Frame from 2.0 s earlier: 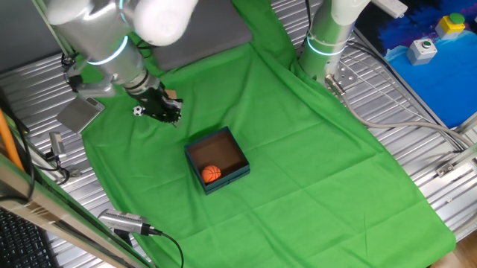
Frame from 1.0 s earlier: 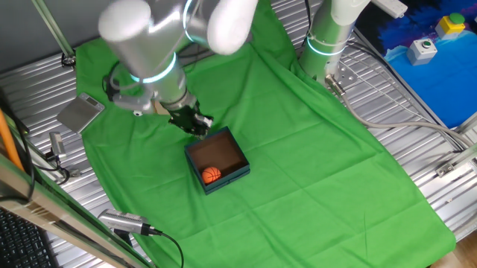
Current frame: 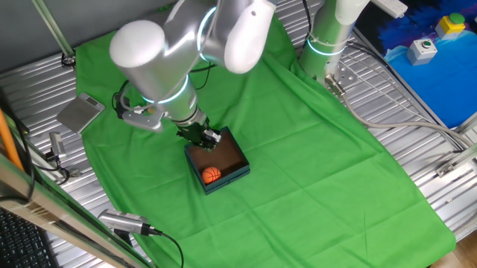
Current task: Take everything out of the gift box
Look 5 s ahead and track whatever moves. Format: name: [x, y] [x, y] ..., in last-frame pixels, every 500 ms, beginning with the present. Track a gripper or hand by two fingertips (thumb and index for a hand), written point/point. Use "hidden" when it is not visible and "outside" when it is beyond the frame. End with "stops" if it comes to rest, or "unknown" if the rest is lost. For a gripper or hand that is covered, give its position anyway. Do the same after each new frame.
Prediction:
gripper: [210, 148]/[210, 148] [210, 148]/[209, 148] [215, 149]/[203, 146] [222, 149]/[197, 144] [223, 160]/[200, 154] [221, 166]/[203, 160] [221, 170]/[203, 165] [220, 175]/[203, 170] [215, 175]/[205, 171] [212, 166]/[207, 165] [210, 167]/[210, 167]

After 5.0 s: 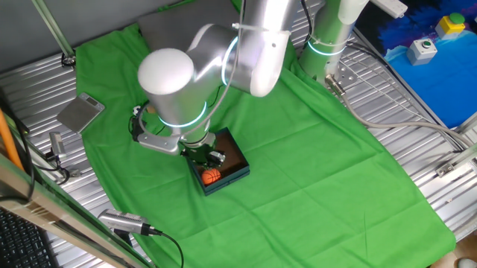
yellow box with green button: [450, 27] [450, 27] [450, 27] [451, 28] [452, 30] [455, 34] [458, 39] stops
human hand: outside outside outside [467, 35]/[467, 18] [457, 31]/[460, 15] outside outside outside outside outside outside
gripper: [210, 167]/[210, 167] [213, 172]/[206, 170] [216, 175]/[204, 172] [217, 175]/[204, 172] [218, 175]/[203, 172] [215, 173]/[204, 171] [210, 171]/[210, 171] [210, 170]/[210, 170] [211, 171]/[208, 171] [212, 172]/[209, 171] [218, 179]/[200, 174]

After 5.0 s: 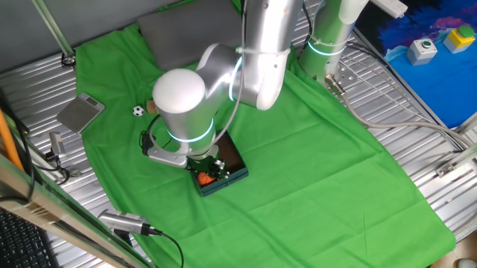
small orange basketball: [206, 177] [207, 176] [208, 175] [208, 171] [209, 156] [205, 143] [205, 140] [204, 140] [203, 139] [191, 135] [178, 132]
gripper: [218, 179]/[199, 175] [221, 178]/[196, 172] [215, 174]/[201, 170] [218, 169]/[203, 165] [217, 151]/[202, 148] [214, 136]/[198, 134] [214, 137]/[198, 134] [213, 137]/[198, 134] [213, 138]/[198, 134] [210, 134]/[195, 131] [187, 128]/[173, 126]

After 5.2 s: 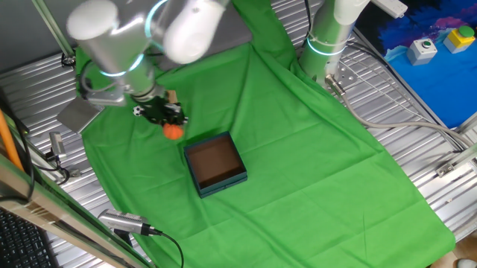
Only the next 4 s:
small orange basketball: [174, 130] [169, 130] [165, 129] [161, 126] [156, 123] [152, 120] stops
gripper: [181, 127]/[166, 126] [172, 125]/[157, 125] [171, 125]/[158, 124] [171, 126]/[158, 122] [162, 122]/[148, 119] [158, 117]/[145, 115] [159, 118]/[145, 116] [162, 113]/[135, 110] [164, 120]/[140, 114]

